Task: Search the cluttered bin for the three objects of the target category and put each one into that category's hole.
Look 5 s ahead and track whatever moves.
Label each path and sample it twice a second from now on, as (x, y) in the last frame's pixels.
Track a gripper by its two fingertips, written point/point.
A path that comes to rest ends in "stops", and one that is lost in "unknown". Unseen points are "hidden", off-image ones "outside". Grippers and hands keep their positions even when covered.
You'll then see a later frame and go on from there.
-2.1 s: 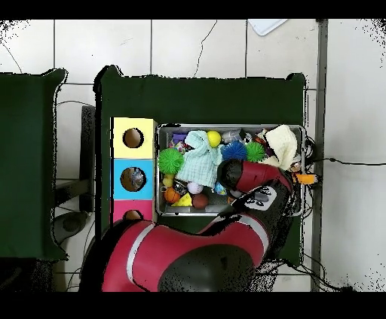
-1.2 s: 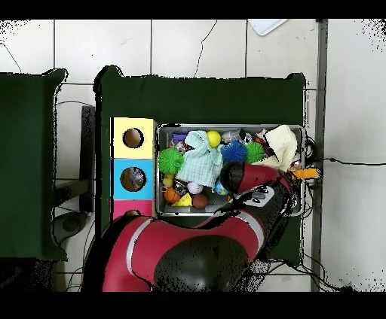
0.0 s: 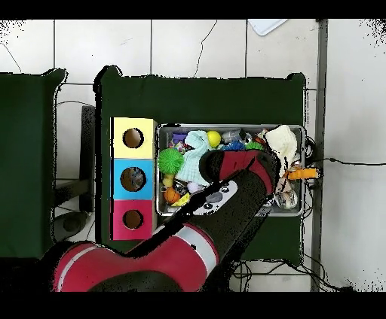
gripper: (273, 198)/(273, 198) (277, 180)/(277, 180) (271, 164)/(281, 171) (255, 163)/(264, 171) (235, 163)/(245, 170) (226, 162)/(237, 168) (227, 175)/(238, 179) (236, 188)/(247, 191) (231, 192)/(243, 193) (226, 190)/(237, 190) (239, 191)/(250, 190)

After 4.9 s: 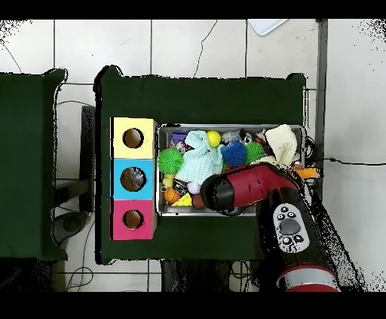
gripper: (238, 191)/(249, 190) (249, 192)/(261, 192) (243, 187)/(254, 186) (237, 180)/(248, 179) (237, 178)/(248, 178) (233, 178)/(244, 177) (224, 175)/(235, 175) (220, 172)/(231, 172) (223, 171)/(233, 170) (225, 174)/(235, 173) (227, 179)/(238, 178)

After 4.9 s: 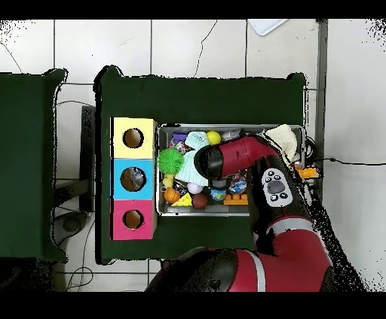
gripper: (227, 178)/(237, 178) (231, 181)/(241, 181) (230, 184)/(241, 184) (225, 181)/(236, 182) (230, 183)/(241, 184) (235, 190)/(246, 189) (236, 190)/(246, 189) (241, 189)/(241, 189) (242, 188)/(242, 188) (242, 188)/(242, 188) (244, 192)/(244, 192)

